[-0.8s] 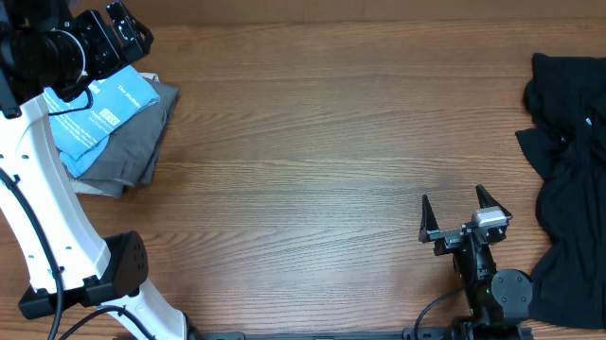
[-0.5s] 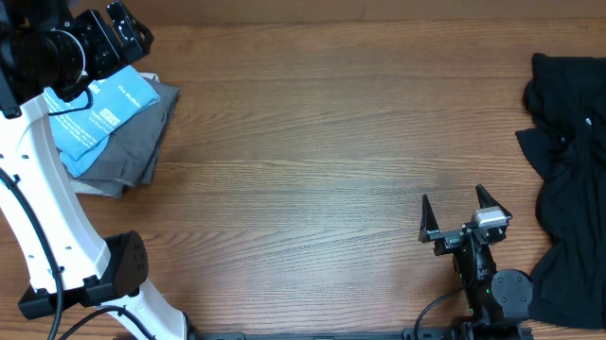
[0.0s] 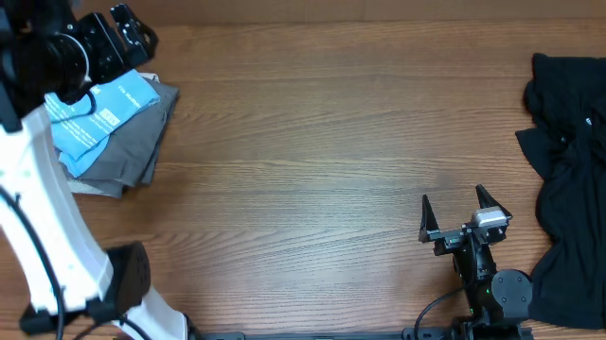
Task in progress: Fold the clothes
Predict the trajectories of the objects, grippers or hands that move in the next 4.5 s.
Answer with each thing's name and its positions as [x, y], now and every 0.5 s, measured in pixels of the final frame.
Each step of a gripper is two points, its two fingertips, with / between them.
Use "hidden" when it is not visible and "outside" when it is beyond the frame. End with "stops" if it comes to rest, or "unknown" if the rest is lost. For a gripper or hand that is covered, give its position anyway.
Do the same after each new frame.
robot's left gripper: [106, 69]/[157, 38] [82, 226]/[157, 226] [145, 254]/[201, 248] [158, 197]/[206, 195] [167, 203]/[212, 200] [170, 199]/[220, 204] stops

